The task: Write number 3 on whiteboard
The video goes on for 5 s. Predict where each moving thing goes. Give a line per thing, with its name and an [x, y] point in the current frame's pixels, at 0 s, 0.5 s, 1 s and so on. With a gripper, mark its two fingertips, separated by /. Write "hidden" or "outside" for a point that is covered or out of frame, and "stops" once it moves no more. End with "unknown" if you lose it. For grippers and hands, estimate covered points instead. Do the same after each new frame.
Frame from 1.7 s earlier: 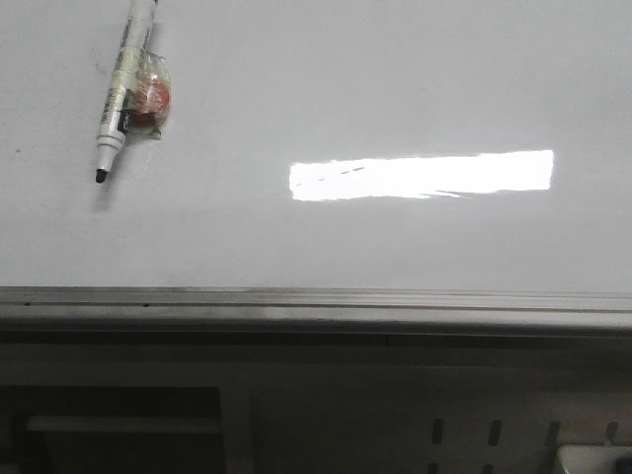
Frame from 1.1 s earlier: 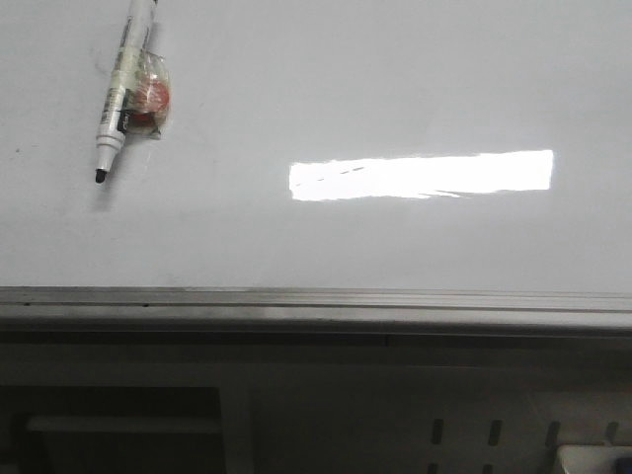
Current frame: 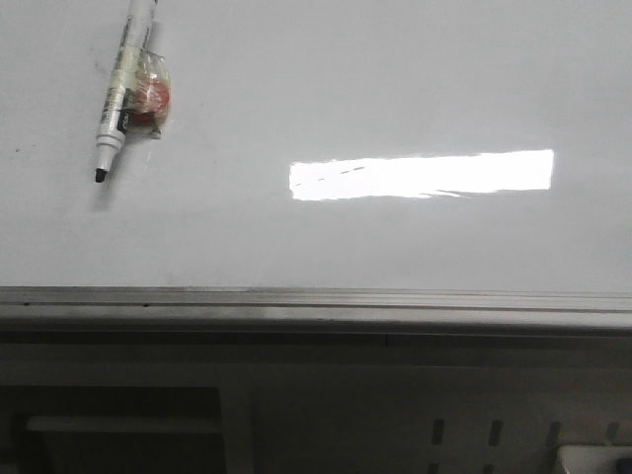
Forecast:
white marker with taped red magnet: [127, 79] [127, 79] [127, 79] [129, 79] [131, 79] [158, 57] [111, 12] [111, 30] [100, 51] [95, 64] [252, 43]
left black gripper: outside outside [5, 22]/[0, 39] [112, 107]/[56, 122] [150, 120]/[111, 132] [146, 139]/[111, 120] [86, 128]/[51, 94] [77, 139]/[41, 107] [61, 162]/[28, 127] [55, 184]/[20, 143] outside
right black gripper: outside outside outside outside outside outside outside [67, 81]/[101, 47] [58, 92]/[92, 61] [67, 89]/[99, 65] outside

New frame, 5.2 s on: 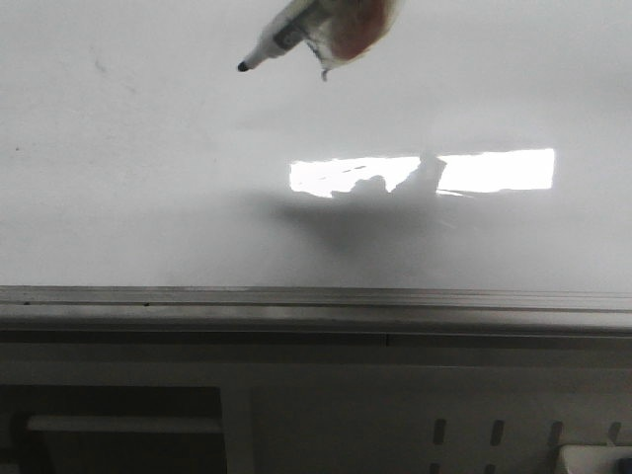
white marker with taped red magnet: [331, 2] [387, 60] [422, 78] [458, 95] [486, 109] hidden hidden hidden hidden hidden hidden
right black gripper: outside [366, 57]/[393, 51] [402, 73]/[430, 67] [438, 89]/[466, 82] [467, 102]/[496, 94] outside outside outside outside outside outside

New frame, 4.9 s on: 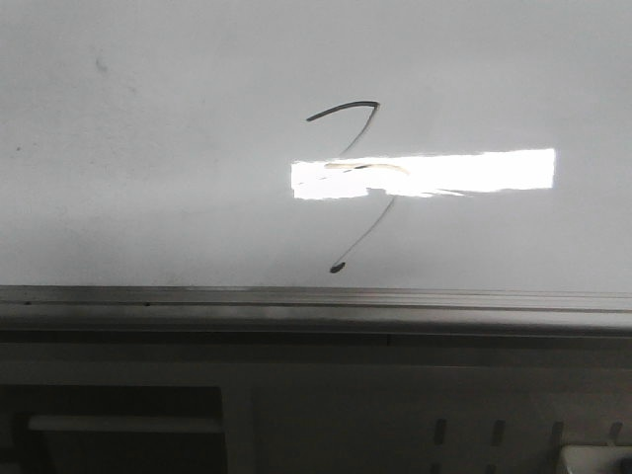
white marker with taped red magnet: hidden [189, 43] [196, 62] [206, 90] [210, 100] stops
left black gripper: outside [201, 108]/[172, 30] [209, 124]/[196, 52] [224, 144]/[230, 79] [212, 116]/[228, 53] [97, 45]/[203, 4] outside outside outside outside outside

